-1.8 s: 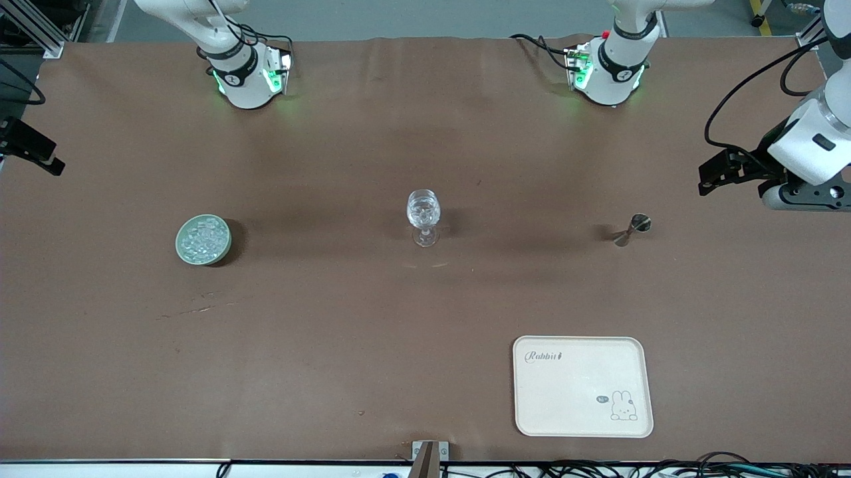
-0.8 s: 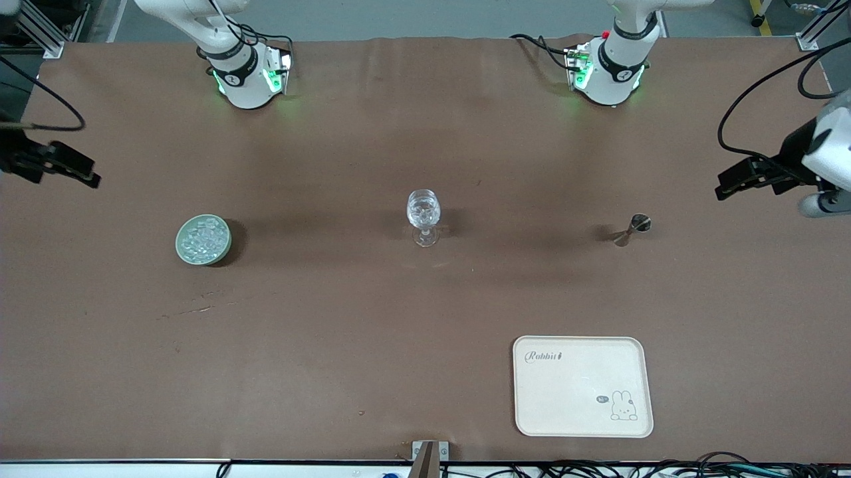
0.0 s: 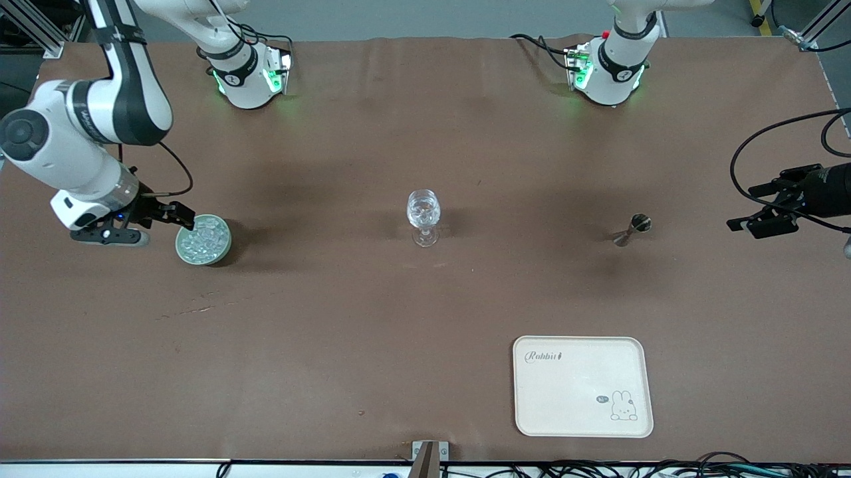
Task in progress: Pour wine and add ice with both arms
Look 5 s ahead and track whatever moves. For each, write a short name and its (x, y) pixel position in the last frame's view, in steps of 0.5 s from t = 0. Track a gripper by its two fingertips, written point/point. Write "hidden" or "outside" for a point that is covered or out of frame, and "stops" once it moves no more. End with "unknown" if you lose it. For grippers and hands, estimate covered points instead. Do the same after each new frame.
robot's left gripper: (730, 225)/(749, 195) (730, 245)/(734, 210) (702, 252)/(702, 216) (683, 257)/(681, 222) (663, 254)/(659, 221) (643, 251)/(638, 220) (637, 248)/(631, 218) (634, 246)/(628, 218) (631, 243)/(625, 218) (632, 243)/(626, 222) (629, 237)/(627, 230)
robot's right gripper: (151, 225)/(190, 226) (169, 235)/(205, 235) (177, 242)/(212, 240) (185, 239)/(213, 237) (190, 240)/(214, 238) (191, 241)/(213, 239) (192, 241)/(212, 240) (196, 241)/(210, 240) (201, 243)/(204, 243) (193, 239)/(204, 238) (189, 238)/(209, 237)

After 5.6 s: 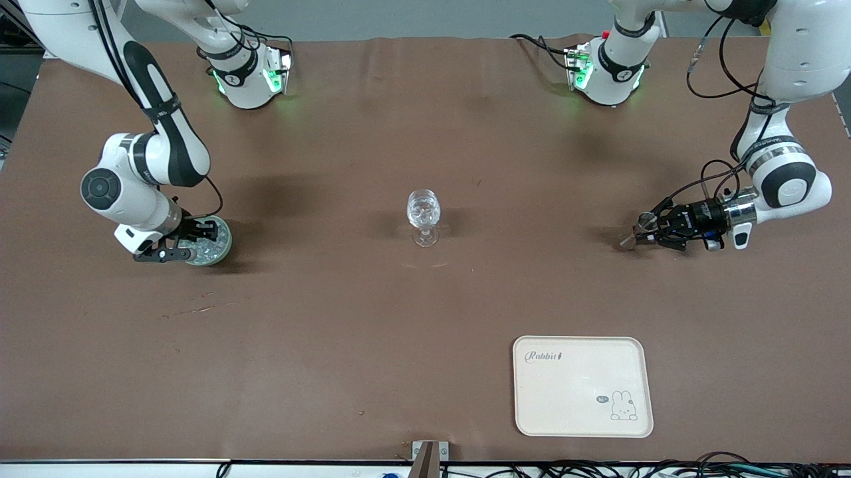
metal jigger: (638, 230) (618, 227) (584, 225) (517, 217) (476, 204) (461, 207) (447, 210) (435, 213) (438, 217) (441, 221) (445, 223)
clear ice cube: (211, 234) (211, 234) (211, 234) (211, 234) (211, 234) (207, 233) (204, 233) (192, 229) (144, 209) (95, 189) (80, 179)
robot's left gripper: (636, 237)/(634, 230) (628, 244)/(626, 236) (581, 232)/(581, 223) (512, 227)/(512, 218) (471, 211)/(473, 204) (456, 219)/(459, 212) (446, 228)/(449, 221) stops
robot's right gripper: (195, 238)/(213, 237) (197, 237)/(212, 236) (203, 235)/(206, 235) (192, 234)/(207, 234) (194, 232)/(214, 231) (200, 231)/(213, 230) (200, 231)/(209, 231) (184, 236)/(192, 236) (134, 238)/(144, 238) (74, 204)/(87, 205) (66, 189)/(80, 190)

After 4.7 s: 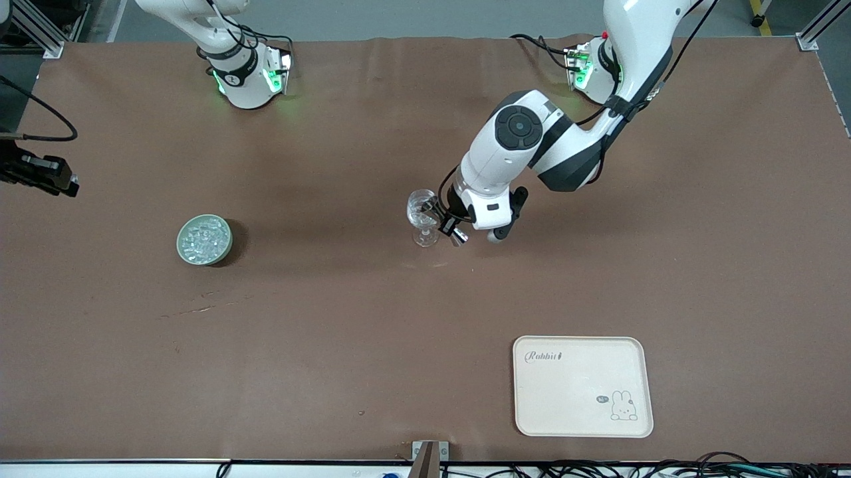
metal jigger: (443, 223) (446, 222) (446, 218) (449, 210) (486, 211) (558, 230) (628, 251) (659, 259) (678, 260) (688, 260) (690, 262)
clear ice cube: (74, 181) (84, 178) (91, 177) (113, 175) (206, 164) (329, 159) (410, 186) (430, 202) (431, 205) (429, 208) (424, 212)
robot's left gripper: (444, 227)/(448, 221) (449, 228)/(453, 222) (448, 225)/(452, 218) (453, 216)/(457, 209) (483, 224)/(486, 216) (563, 240)/(566, 232) (627, 263)/(627, 255) (661, 267)/(659, 260) (677, 267)/(674, 260) (688, 264)/(684, 257) (700, 278)/(686, 251)
robot's right gripper: (62, 191)/(75, 192) (70, 189)/(83, 190) (80, 189)/(93, 190) (90, 189)/(103, 189) (196, 171)/(208, 172) (325, 169)/(336, 173) (392, 193)/(402, 197) (412, 198)/(421, 202) (415, 198)/(423, 202) (409, 195)/(430, 204) (377, 192)/(416, 210)

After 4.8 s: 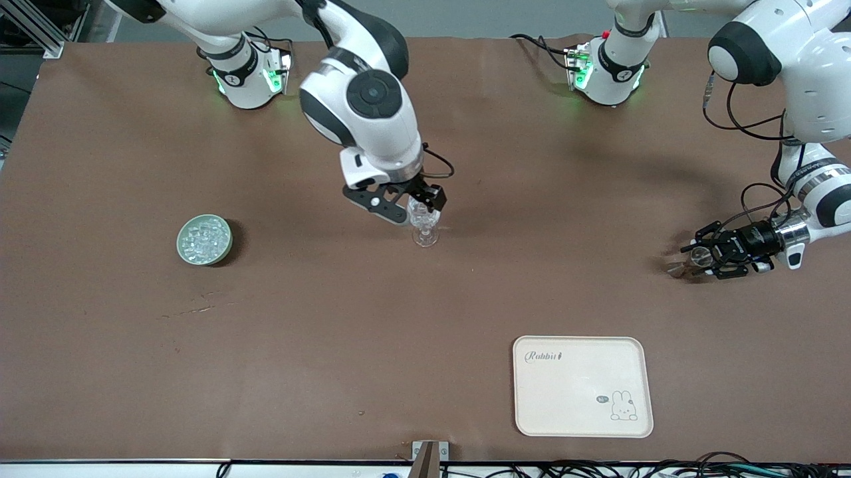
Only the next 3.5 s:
robot's left gripper: (693, 273)/(683, 253) (729, 279)/(710, 247) (737, 263)/(729, 235) (754, 252)/(776, 243) (741, 248)/(785, 256) (757, 214)/(813, 223) (707, 190)/(763, 195) (695, 177)/(750, 181)
robot's right gripper: (395, 191)/(432, 208) (276, 194)/(322, 212) (106, 212)/(157, 234) outside/(48, 210) outside/(36, 202) outside/(48, 197) stops

